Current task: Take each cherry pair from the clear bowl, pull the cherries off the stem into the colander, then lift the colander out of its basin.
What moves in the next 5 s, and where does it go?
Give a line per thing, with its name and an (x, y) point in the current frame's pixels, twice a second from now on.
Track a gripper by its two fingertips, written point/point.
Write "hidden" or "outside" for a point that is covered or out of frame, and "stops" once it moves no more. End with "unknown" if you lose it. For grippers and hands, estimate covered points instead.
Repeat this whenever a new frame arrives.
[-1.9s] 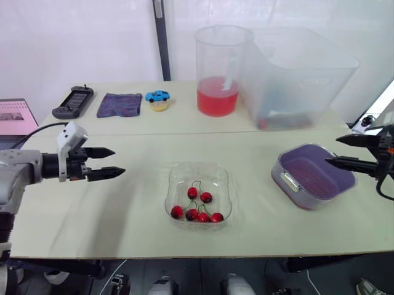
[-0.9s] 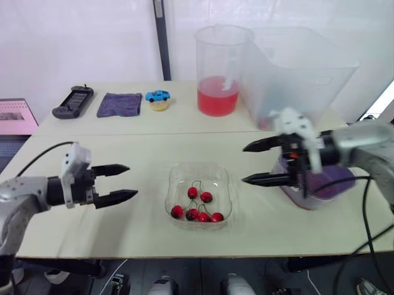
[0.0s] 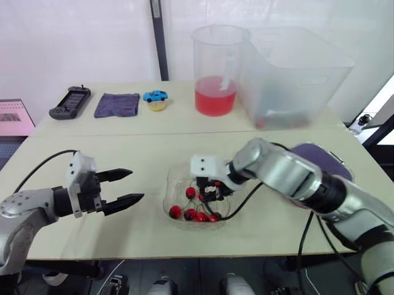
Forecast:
red cherry: (206, 197) (206, 197) (208, 197) (211, 196) (208, 166) (203, 119) (199, 101) (196, 102) (197, 107) (200, 115) (203, 123)
red cherry: (190, 193) (193, 193) (195, 193) (197, 194) (191, 169) (186, 127) (184, 112) (181, 114) (181, 119) (184, 125) (186, 132)
red cherry: (177, 212) (177, 212) (176, 212) (178, 213) (181, 217) stops
red cherry: (202, 218) (202, 218) (202, 217) (205, 217) (209, 219) stops
forked green cherry stem: (198, 185) hidden hidden hidden (188, 136) (185, 112) (183, 98) (182, 100) (184, 105) (186, 112) (189, 119)
left gripper: (133, 172)/(145, 195) (134, 173)/(146, 196) (137, 176)/(149, 197) (137, 176)/(149, 198) (141, 158)/(152, 178) (154, 118)/(164, 127) (168, 97)/(176, 100) (179, 94)/(184, 96) (186, 97)/(189, 98) (189, 104)/(192, 106) (193, 111)/(195, 113)
right gripper: (201, 186)/(203, 201) (204, 189)/(203, 202) (206, 190)/(205, 201) (210, 191)/(209, 201) (206, 162)/(205, 171) (200, 113)/(201, 125) (195, 95)/(197, 107) (192, 97)/(194, 107) (192, 102)/(194, 113) (195, 110)/(196, 122) (199, 117)/(198, 132)

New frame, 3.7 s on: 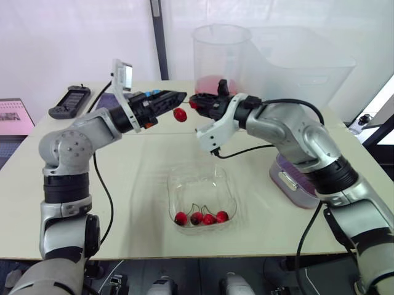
red cherry: (195, 103) (198, 111) (201, 118) (204, 126) (207, 134) (211, 142) (212, 146) (230, 155) (310, 145) (298, 176) (293, 172)
red cherry: (180, 115) (182, 121) (185, 128) (188, 134) (190, 141) (193, 147) (195, 148) (188, 139) (186, 138) (185, 128) (195, 125)
forked green cherry stem: (182, 101) (185, 108) (187, 115) (190, 122) (192, 129) (195, 136) (196, 137) (191, 128) (189, 127) (187, 116) (195, 112)
left gripper: (184, 93)/(187, 94) (187, 100)/(190, 101) (191, 107)/(193, 109) (194, 114)/(196, 116) (197, 121)/(199, 123) (201, 128)/(203, 130) (204, 130)/(205, 132) (196, 120)/(197, 122) (191, 118)/(193, 120) (188, 106)/(190, 108) (199, 101)/(200, 103)
right gripper: (190, 98)/(193, 108) (193, 105)/(195, 117) (197, 112)/(196, 126) (200, 120)/(198, 135) (203, 127)/(200, 144) (206, 135)/(202, 154) (209, 141)/(204, 153) (227, 151)/(222, 162) (309, 140)/(303, 151) (307, 154)/(297, 176) (225, 119)/(217, 141)

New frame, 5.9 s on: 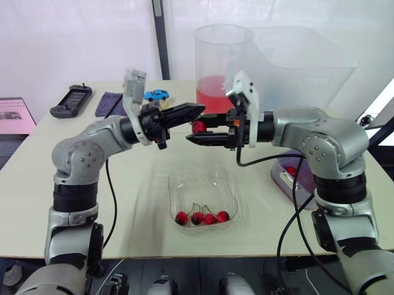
red cherry: (199, 127) (210, 137) (259, 144) (319, 156) (316, 173) (316, 173) (315, 173) (315, 172) stops
forked green cherry stem: (196, 116) (203, 117) (204, 120) (200, 124) (186, 129) (151, 144) (114, 171) (96, 184) (94, 185) (92, 186) hidden
left gripper: (204, 106)/(206, 108) (205, 106)/(207, 108) (204, 108)/(206, 110) (200, 113)/(202, 115) (187, 119)/(189, 121) (152, 136)/(153, 138) (112, 162)/(114, 164) (104, 170)/(107, 176) (136, 163)/(140, 181) (160, 159)/(165, 187) (153, 166)/(159, 194)
right gripper: (192, 120)/(185, 137) (204, 133)/(199, 145) (253, 141)/(248, 150) (317, 143)/(308, 158) (279, 138)/(274, 165) (214, 125)/(216, 159) (202, 123)/(201, 154) (206, 125)/(204, 154) (211, 132)/(211, 162) (214, 145)/(215, 173) (204, 177)/(204, 198)

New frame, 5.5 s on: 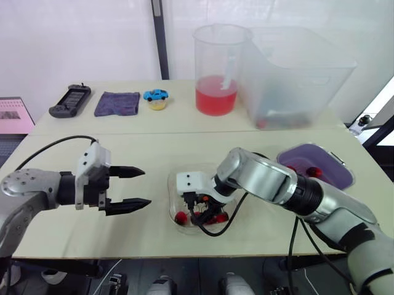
dark red cherry: (197, 218) (196, 204) (193, 183) (184, 143) (184, 144) (184, 144) (186, 142) (188, 140) (194, 143) (199, 146) (198, 148)
red cherry: (181, 219) (183, 208) (183, 190) (176, 156) (175, 156) (174, 156) (174, 155) (175, 154) (178, 156) (183, 159) (183, 159)
forked green cherry stem: (194, 208) (192, 194) (187, 174) (179, 136) (180, 136) (181, 137) (181, 136) (181, 135) (185, 137) (191, 139) (191, 140)
left gripper: (145, 173)/(152, 201) (146, 167)/(154, 194) (149, 152)/(158, 176) (159, 113)/(169, 127) (169, 122)/(175, 130) (178, 130)/(181, 133) (182, 131)/(183, 133) (183, 130)/(184, 132) (187, 132)/(188, 134) (193, 135)/(194, 137) (193, 135)/(195, 137)
right gripper: (195, 209)/(193, 223) (194, 197)/(192, 208) (192, 178)/(190, 187) (184, 138)/(183, 148) (185, 139)/(184, 148) (186, 139)/(184, 149) (190, 134)/(193, 154) (199, 126)/(205, 159) (207, 128)/(202, 153) (199, 138)/(193, 155) (197, 142)/(192, 153)

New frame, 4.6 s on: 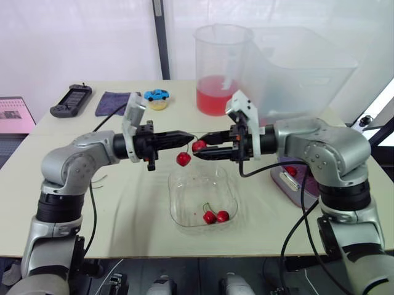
dark red cherry: (199, 147) (198, 148) (220, 181) (252, 181) (285, 180) (317, 179) hidden hidden hidden hidden hidden
red cherry: (183, 159) (183, 159) (185, 159) (192, 155) (200, 152) (207, 148) (206, 146) (206, 143) (206, 141) (210, 151) (253, 160)
forked green cherry stem: (191, 140) (191, 140) (194, 141) (201, 137) (208, 132) (215, 127) (214, 125) (213, 123) (213, 122) (212, 124) (209, 126)
left gripper: (193, 136)/(195, 138) (193, 135)/(195, 137) (195, 136)/(196, 138) (201, 131)/(203, 133) (208, 127)/(209, 129) (215, 122)/(216, 124) (214, 120)/(215, 122) stops
right gripper: (198, 140)/(193, 154) (197, 143)/(192, 152) (219, 176)/(215, 186) (226, 160)/(221, 174) (232, 145)/(228, 163) (239, 130)/(234, 152) (224, 132)/(218, 148) (209, 134)/(202, 143) (199, 135)/(193, 141) (203, 146)/(198, 152) (249, 157)/(244, 163)

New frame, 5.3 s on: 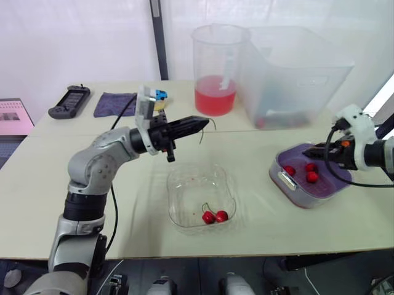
red cherry: (311, 151) (304, 171) (301, 183) (303, 184) (301, 183) (297, 181) (299, 181) hidden hidden hidden hidden
red cherry: (209, 218) (209, 218) (209, 218) (209, 218) (209, 218) (209, 218) (209, 218) (209, 216) (205, 208) (190, 201) (183, 208)
red cherry: (223, 217) (223, 217) (223, 217) (223, 217) (223, 217) (223, 217) (223, 217) hidden hidden hidden (193, 200)
forked green cherry stem: (207, 127) (189, 131) (152, 145) (111, 167) (108, 176) hidden hidden hidden hidden hidden hidden
forked green cherry stem: (208, 208) (208, 208) (208, 208) (208, 208) (208, 208) (208, 208) (208, 208) (207, 206) (201, 200) (185, 195) (178, 200)
left gripper: (209, 119)/(210, 121) (190, 125)/(191, 126) (152, 138)/(153, 140) (105, 152)/(107, 153) (113, 149)/(117, 158) (154, 153)/(157, 181) (156, 165)/(157, 194) (156, 166)/(159, 195) (156, 162)/(160, 191) (160, 160)/(163, 188) (163, 162)/(165, 191)
right gripper: (308, 148)/(302, 153) (278, 117)/(274, 141) (246, 109)/(245, 143) (225, 125)/(227, 157) (226, 133)/(225, 162) (222, 154)/(220, 179) (201, 184)/(198, 211) (209, 198)/(208, 222) (208, 199)/(207, 215) (196, 194)/(194, 204) (197, 195)/(197, 205)

